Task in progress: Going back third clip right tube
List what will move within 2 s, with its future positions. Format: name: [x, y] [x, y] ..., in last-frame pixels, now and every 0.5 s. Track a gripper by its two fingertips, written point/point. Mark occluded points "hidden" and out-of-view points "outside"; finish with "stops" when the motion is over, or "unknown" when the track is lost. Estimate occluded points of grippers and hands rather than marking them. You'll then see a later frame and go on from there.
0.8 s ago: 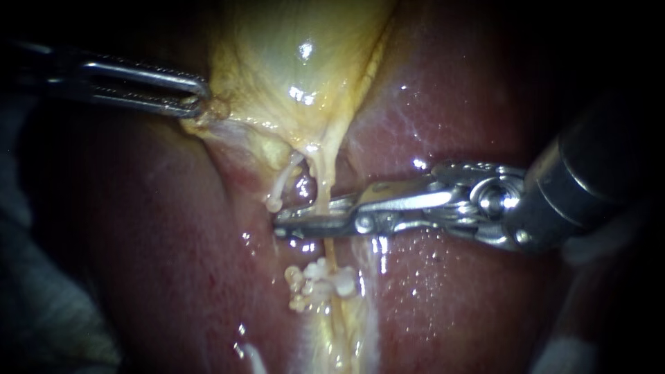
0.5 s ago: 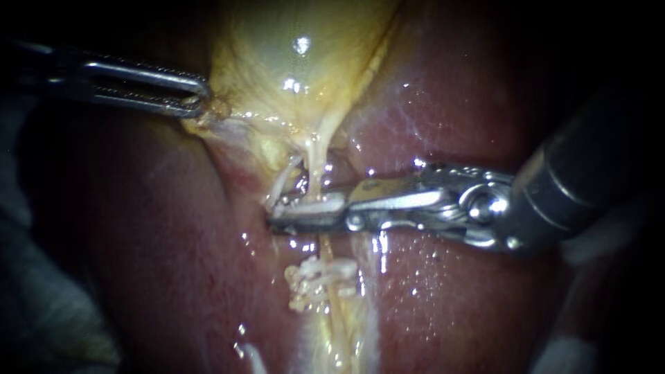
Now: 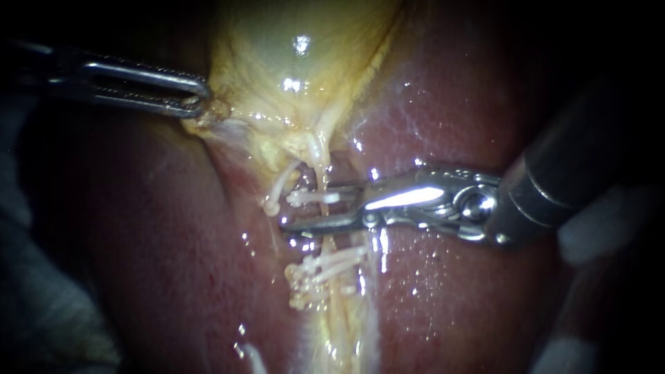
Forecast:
white surgical clip: [314, 197] [325, 196] [319, 195] [324, 195] [328, 196]
yellow-green gallbladder: [295, 74] [294, 74] [294, 74] [304, 77] [311, 79]
left gripper: [209, 89]/[201, 110] [208, 89]/[199, 111] [207, 89]/[199, 111] [228, 101]/[219, 122] [243, 109]/[235, 131]
right gripper: [291, 196]/[283, 228] [335, 192]/[318, 246] [378, 190]/[378, 254] [397, 183]/[400, 251] [405, 179]/[408, 247]

